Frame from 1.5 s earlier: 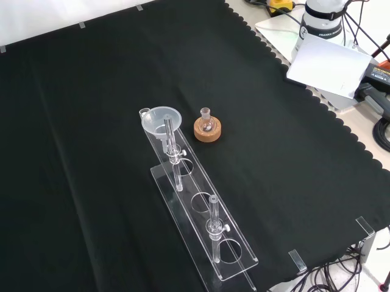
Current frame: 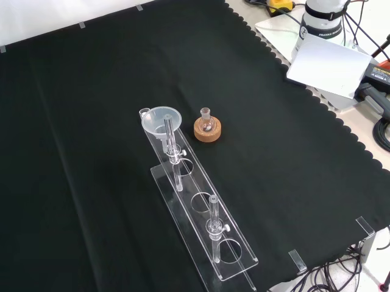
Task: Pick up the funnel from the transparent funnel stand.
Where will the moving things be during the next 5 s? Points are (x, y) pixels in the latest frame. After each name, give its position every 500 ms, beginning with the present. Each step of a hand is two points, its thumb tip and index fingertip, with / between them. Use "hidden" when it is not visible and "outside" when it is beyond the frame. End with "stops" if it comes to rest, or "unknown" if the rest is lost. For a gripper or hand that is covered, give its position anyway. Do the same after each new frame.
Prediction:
white robot hand: outside outside (199, 38)/(150, 32) (200, 54)/(146, 49) (200, 74)/(141, 70) (200, 94)/(136, 91) (200, 104)/(133, 104) (199, 113)/(131, 116) (197, 120)/(131, 125) (195, 126)/(130, 131) (193, 130)/(129, 135)

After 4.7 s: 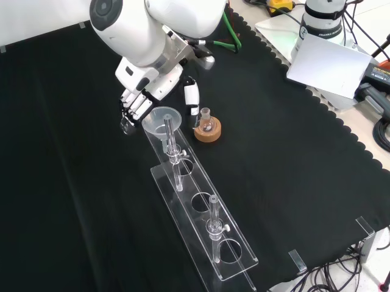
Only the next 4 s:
translucent plastic funnel: (162, 125) (162, 125) (162, 125) (162, 125) (162, 125) (162, 123) (167, 114) (174, 96) (179, 81)
white robot hand: (193, 128)/(129, 133) (193, 131)/(129, 136) (191, 132)/(128, 137) (189, 132)/(127, 136) (188, 131)/(129, 134) (189, 128)/(135, 128) (194, 119)/(141, 115) (202, 102)/(146, 95) (208, 88)/(151, 79)

